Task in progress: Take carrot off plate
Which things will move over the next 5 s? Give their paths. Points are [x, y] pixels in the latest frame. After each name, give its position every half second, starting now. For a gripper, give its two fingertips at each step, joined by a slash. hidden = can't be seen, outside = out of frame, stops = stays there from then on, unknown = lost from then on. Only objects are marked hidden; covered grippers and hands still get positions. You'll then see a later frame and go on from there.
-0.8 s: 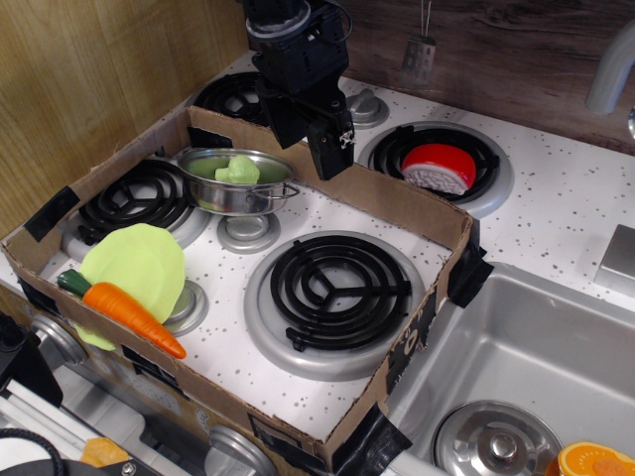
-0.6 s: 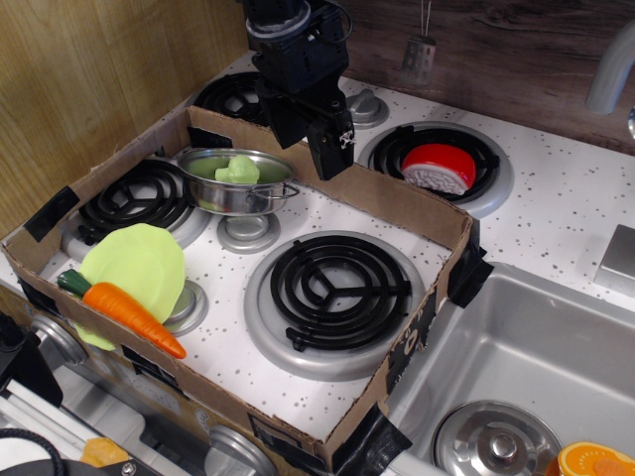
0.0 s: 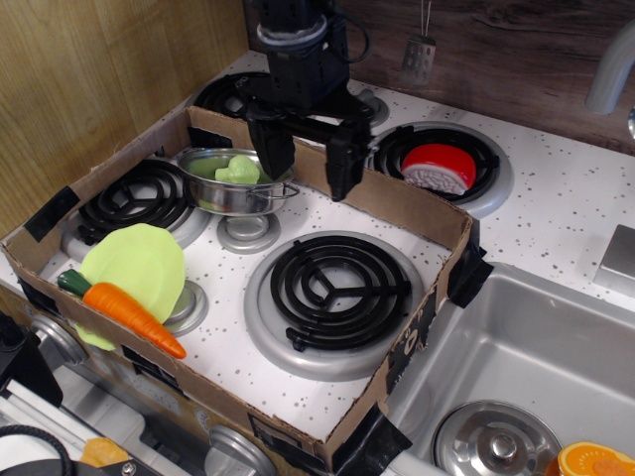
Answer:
orange toy carrot: [121, 311] [121, 311] [121, 311] [121, 311] [122, 306] [123, 299] [125, 292] [125, 289] [124, 288] [178, 206] [331, 202]
black robot gripper: [277, 178]/[339, 198] [237, 204]/[319, 198] [201, 237]/[272, 208] [166, 270]/[226, 219] [145, 286]/[204, 234] [129, 297]/[188, 249] [112, 309]/[173, 265] [108, 315]/[162, 276] [113, 318]/[154, 285] [158, 233]/[202, 203] [308, 228]/[345, 198]

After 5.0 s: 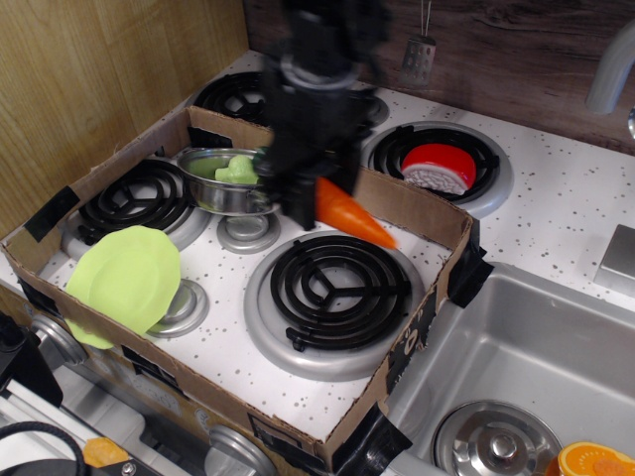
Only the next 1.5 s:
orange toy carrot: [331, 202] [383, 194] [410, 182] [412, 192]
black robot gripper: [308, 228]/[345, 198] [367, 219]/[400, 188] [396, 206]/[428, 178] [401, 216]/[431, 187]

